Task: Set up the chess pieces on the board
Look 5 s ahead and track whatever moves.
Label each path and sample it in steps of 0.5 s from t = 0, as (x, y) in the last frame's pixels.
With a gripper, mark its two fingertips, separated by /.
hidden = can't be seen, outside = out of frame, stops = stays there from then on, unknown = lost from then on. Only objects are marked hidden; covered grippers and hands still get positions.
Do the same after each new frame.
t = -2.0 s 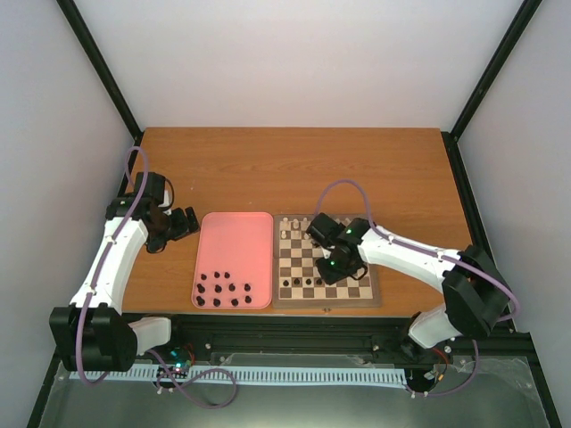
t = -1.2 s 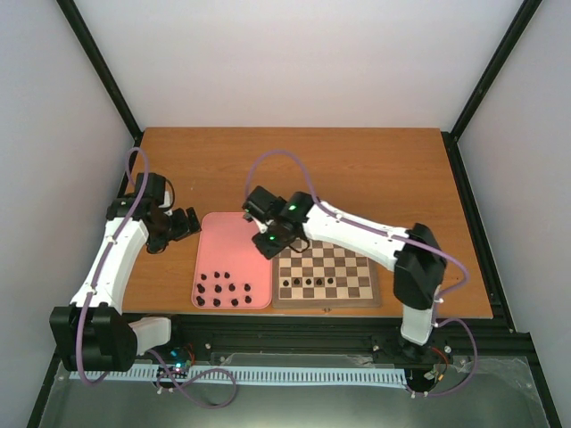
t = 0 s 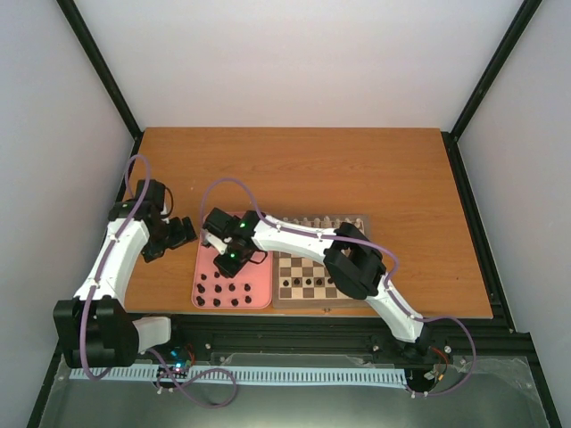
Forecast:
robot's right gripper: (222, 275)/(230, 267) (222, 277)/(229, 269) (227, 276)/(229, 274) (232, 267)/(234, 265) (299, 243)/(300, 242) (342, 270)/(344, 269) (343, 280)/(345, 279) (341, 281)/(343, 280) (341, 282)/(345, 280) (341, 283)/(350, 279) (333, 267)/(345, 262)

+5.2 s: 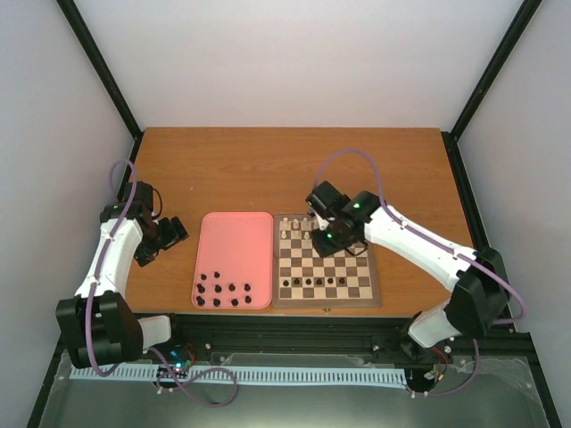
robot's right gripper: (317, 250)/(328, 246) (234, 254)/(247, 243) (215, 275)/(225, 264) (212, 276)/(221, 266) (215, 275)/(220, 270) (218, 272)/(219, 270) (251, 235)/(253, 234) (344, 262)/(346, 262) (350, 274)/(352, 274) (350, 277)/(352, 277) (352, 279)/(353, 279)

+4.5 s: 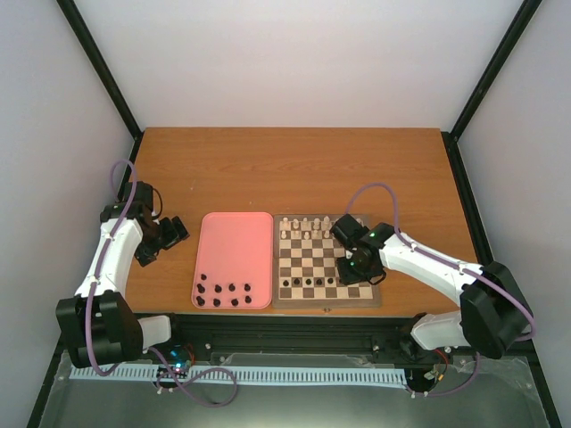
robot's left gripper: (155, 257)/(184, 238) (155, 257)/(184, 238) (155, 257)/(184, 238) (155, 257)/(185, 238) (155, 257)/(185, 238) (156, 257)/(185, 238) (159, 259)/(188, 239) (156, 261)/(185, 242) (151, 271)/(179, 250) (144, 275)/(168, 251) (145, 274)/(168, 249)
robot's right gripper: (351, 277)/(352, 277) (352, 279)/(354, 279) (351, 281)/(355, 280) (350, 282)/(358, 280) (351, 279)/(360, 278) (324, 240)/(335, 237) (230, 250)/(240, 241) (203, 268)/(210, 259) (208, 272)/(215, 264) (196, 269)/(203, 261) (200, 280)/(206, 272)

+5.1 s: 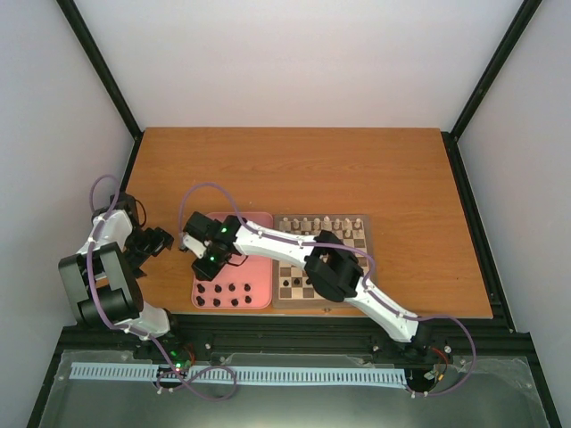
robot's left gripper: (145, 274)/(168, 249) (145, 273)/(169, 249) (147, 273)/(170, 248) (147, 273)/(170, 248) (151, 270)/(173, 245) (157, 266)/(180, 242) stops
robot's right gripper: (199, 280)/(205, 273) (200, 281)/(205, 275) (204, 279)/(205, 277) (216, 263)/(217, 262) (290, 235)/(292, 235) (363, 273)/(365, 272) (366, 281)/(368, 281) (365, 283)/(367, 283) (363, 283)/(368, 282) (362, 282)/(370, 282) (352, 249)/(364, 249)

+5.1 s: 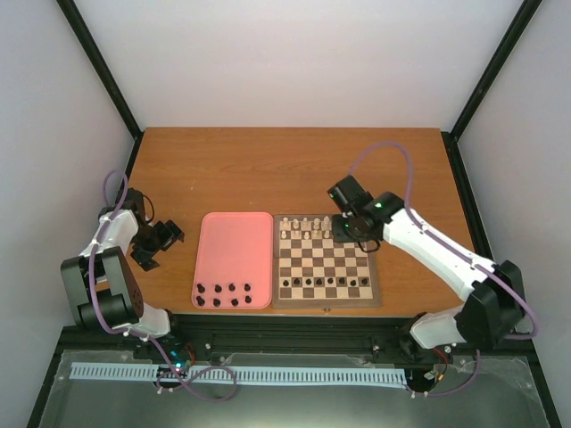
robot's right gripper: (338, 233)/(350, 233) (258, 257)/(270, 249) (240, 283)/(251, 271) (240, 289)/(250, 278) (243, 289)/(250, 282) (246, 287)/(248, 285) (246, 272)/(248, 270) (276, 286)/(278, 284) (276, 291)/(278, 289) (280, 292)/(282, 290) (281, 292)/(283, 291)

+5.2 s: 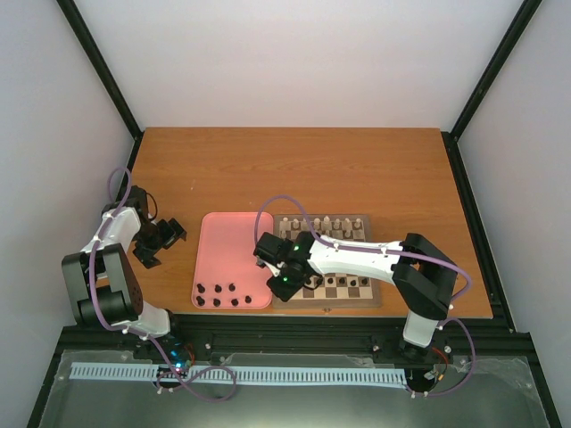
robot's right gripper: (281, 292)/(283, 291) (283, 294)/(285, 291) (281, 295)/(287, 290) (260, 281)/(268, 271) (235, 283)/(243, 274) (228, 292)/(235, 282) (229, 290)/(233, 285) (231, 286)/(233, 283) (257, 266)/(260, 263) (294, 293)/(297, 290) (293, 293)/(296, 291)

